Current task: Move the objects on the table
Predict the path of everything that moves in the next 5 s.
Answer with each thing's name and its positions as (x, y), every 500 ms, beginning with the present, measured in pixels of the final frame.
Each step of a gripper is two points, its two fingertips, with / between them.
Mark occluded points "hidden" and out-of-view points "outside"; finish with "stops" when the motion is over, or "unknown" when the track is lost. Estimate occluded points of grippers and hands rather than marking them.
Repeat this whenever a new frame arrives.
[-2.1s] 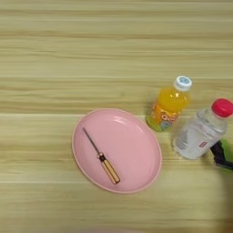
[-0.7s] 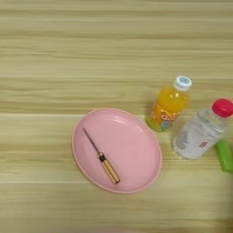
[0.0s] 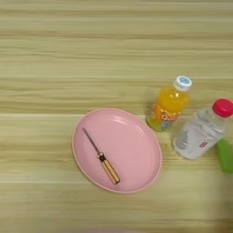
screwdriver with yellow and black handle: (102, 156) (102, 156) (102, 156) (102, 156) (102, 156) (102, 156) (102, 156) (102, 156) (103, 155) (105, 153) (109, 151)
black robot gripper: outside outside (172, 73)/(225, 65) (125, 96)/(169, 79) (102, 123)/(140, 104) (94, 140)/(129, 121) (94, 144)/(126, 127) (94, 152)/(124, 135) (96, 154)/(123, 139) (99, 153)/(121, 141) (103, 152)/(119, 143)

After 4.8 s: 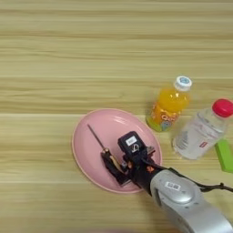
screwdriver with yellow and black handle: (107, 152) (113, 149) (116, 148) (123, 147) (131, 142) (144, 141) (167, 146) (178, 155) (180, 165) (179, 167) (179, 166)
black robot gripper: (102, 153)/(120, 142) (107, 150)/(117, 144) (111, 149)/(118, 145) (118, 148)/(124, 144) (126, 143)/(133, 139) (140, 142)/(147, 138) (161, 148)/(170, 144) (172, 155)/(181, 152) (174, 166)/(183, 162) (174, 168)/(182, 164) (173, 167)/(181, 164)

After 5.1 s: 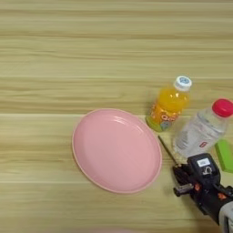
black robot gripper: (173, 167)/(181, 164) (166, 168)/(191, 160) (164, 170)/(198, 160) (168, 169)/(205, 159) (173, 162)/(212, 154) (171, 146)/(212, 140) (172, 135)/(213, 131) (171, 130)/(213, 127) (171, 127)/(212, 125) (174, 124)/(214, 123) (177, 124)/(210, 122)

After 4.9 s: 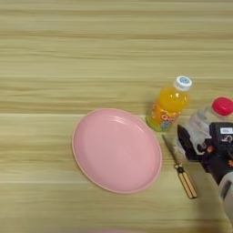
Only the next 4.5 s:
clear water bottle with red cap: (203, 129) (195, 125) (188, 121) (166, 119) (137, 121) (131, 123) (125, 126) (121, 127) stops
black robot gripper: (178, 125)/(212, 123) (170, 120)/(204, 118) (161, 116)/(196, 114) (140, 116)/(174, 111) (114, 120)/(147, 112) (107, 124)/(143, 114) (100, 128)/(139, 116) (95, 130)/(137, 117) (95, 126)/(139, 115) (94, 122)/(138, 111)

